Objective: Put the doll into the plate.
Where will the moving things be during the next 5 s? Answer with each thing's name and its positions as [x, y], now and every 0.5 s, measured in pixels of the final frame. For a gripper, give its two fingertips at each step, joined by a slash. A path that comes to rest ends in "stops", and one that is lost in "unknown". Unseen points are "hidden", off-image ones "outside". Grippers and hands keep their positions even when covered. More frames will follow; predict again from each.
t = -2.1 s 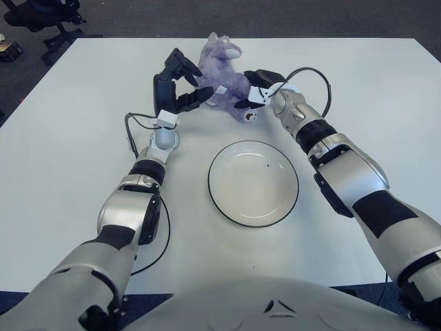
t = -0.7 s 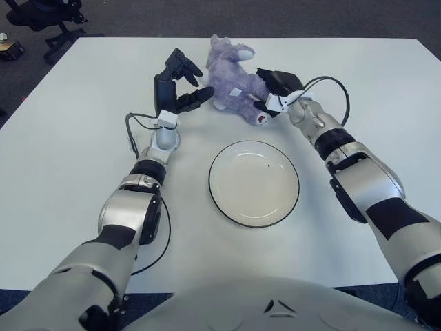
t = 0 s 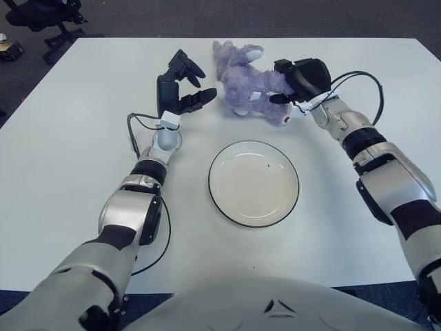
purple plush rabbit: [249, 85] [263, 86] [275, 98] [286, 110] [287, 110] [289, 110] stops
left gripper: [216, 91]/[205, 77] [218, 92]/[207, 78] [220, 96]/[210, 81] [223, 99]/[213, 85] [223, 101]/[214, 87] [227, 106]/[225, 89] [226, 107]/[237, 68] [228, 107]/[248, 54] [234, 104]/[258, 52] [243, 114]/[269, 66] [248, 124]/[276, 76]
right gripper: [270, 99]/[277, 70] [291, 92]/[295, 68] [307, 101]/[307, 76] [323, 110]/[320, 84] [334, 108]/[320, 86] [338, 103]/[322, 85] [338, 103]/[322, 85] [337, 104]/[322, 84] [335, 104]/[320, 81] [335, 102]/[322, 77] [338, 102]/[323, 77]

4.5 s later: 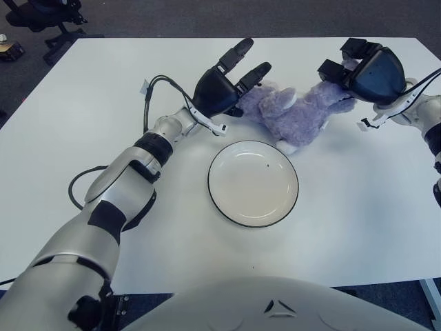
left gripper: [243, 114]/[269, 66] [248, 124]/[276, 76] [253, 133]/[283, 87] [265, 139]/[294, 92] [266, 137]/[288, 91] [264, 133]/[282, 87] [262, 128]/[275, 81] [262, 124]/[272, 79] [262, 122]/[273, 83] [263, 120]/[274, 87] [263, 121]/[274, 90]
right gripper: [335, 102]/[322, 77] [338, 102]/[323, 77] [341, 101]/[325, 78] [344, 99]/[327, 75] [345, 99]/[328, 75] [343, 102]/[329, 78] [341, 106]/[329, 81] [339, 110]/[329, 84] [339, 112]/[329, 86] [338, 114]/[330, 88] [339, 115]/[330, 90]

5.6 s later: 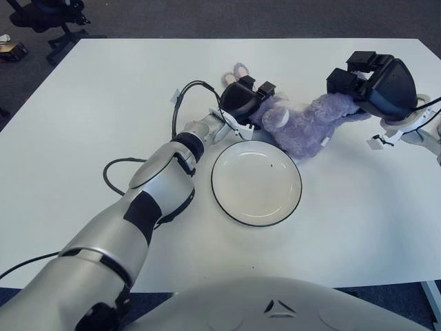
purple plush rabbit: [298, 116] [298, 115] [298, 113] [300, 110] [300, 109] [297, 107] [292, 105] [284, 102] [278, 97] [284, 94] [289, 91]
left gripper: [260, 126]/[274, 94] [260, 126]/[273, 93] [262, 126]/[269, 93] [265, 126]/[265, 93] [264, 126]/[264, 93] [262, 125]/[263, 92] [258, 122]/[257, 89] [251, 117]/[250, 84] [243, 110]/[243, 76] [243, 108]/[244, 73] [243, 106]/[245, 70]
right gripper: [343, 116]/[331, 92] [344, 110]/[333, 85] [342, 108]/[338, 77] [348, 97]/[350, 64] [371, 82]/[382, 48] [376, 90]/[394, 51] [374, 99]/[388, 62] [369, 110]/[377, 75] [360, 119]/[364, 84] [358, 121]/[361, 88] [356, 124]/[357, 92]

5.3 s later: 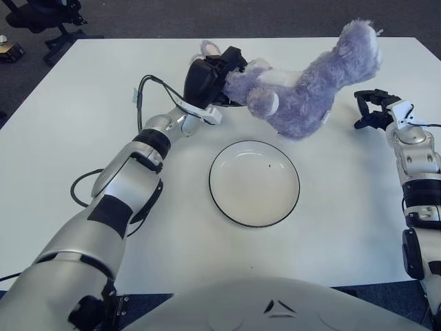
purple plush rabbit: [293, 90] [299, 94] [285, 110] [278, 123] [271, 135] [268, 144] [268, 153] [268, 161] [271, 170] [273, 179] [274, 183]
left gripper: [243, 105]/[246, 68] [240, 108]/[243, 72] [231, 116]/[234, 81] [224, 122]/[231, 90] [218, 128]/[229, 99] [216, 133]/[230, 106] [216, 137]/[232, 112] [216, 141]/[234, 118] [218, 148]/[237, 124] [220, 153]/[239, 129] [220, 155]/[240, 132]

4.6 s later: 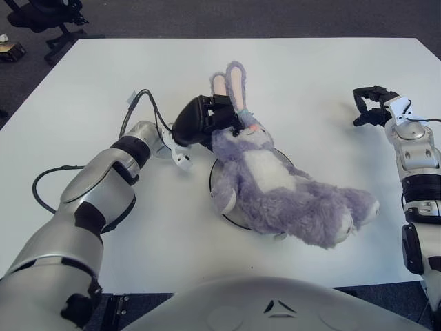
purple plush rabbit: [274, 181] [274, 183] [275, 184] [275, 186] [274, 191] [274, 195] [273, 199] stops
white plate with dark rim: [255, 186] [255, 189] [255, 190] [257, 192] [258, 193] stops
left gripper: [220, 154]/[240, 130] [220, 155]/[240, 133] [221, 158]/[242, 134] [223, 163]/[249, 131] [221, 166]/[253, 130] [215, 166]/[254, 129] [209, 166]/[255, 128] [211, 140]/[253, 99] [212, 114]/[251, 70] [191, 90]/[216, 50] [179, 93]/[188, 74]
right gripper: [354, 123]/[354, 91] [354, 123]/[354, 91] [354, 123]/[354, 91] [354, 123]/[354, 91] [355, 124]/[355, 91] [355, 124]/[355, 91] [356, 125]/[356, 92] [356, 125]/[356, 91] [356, 124]/[356, 91] [350, 125]/[351, 92] [334, 123]/[336, 91]

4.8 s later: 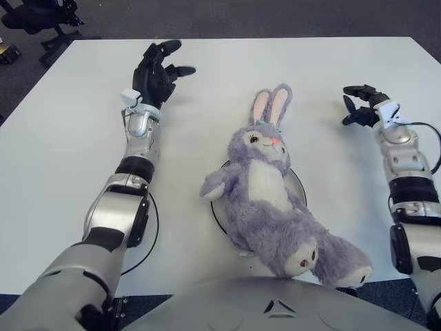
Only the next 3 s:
left gripper: [174, 85]/[195, 70] [186, 105]/[178, 79] [182, 111]/[170, 85] [182, 111]/[169, 86] [183, 111]/[169, 87] [188, 115]/[175, 89] [191, 121]/[180, 93]
right gripper: [342, 123]/[343, 90] [322, 123]/[325, 94] [307, 125]/[317, 100] [305, 123]/[317, 102] [304, 121]/[317, 104] [303, 123]/[316, 105] [304, 128]/[316, 109]

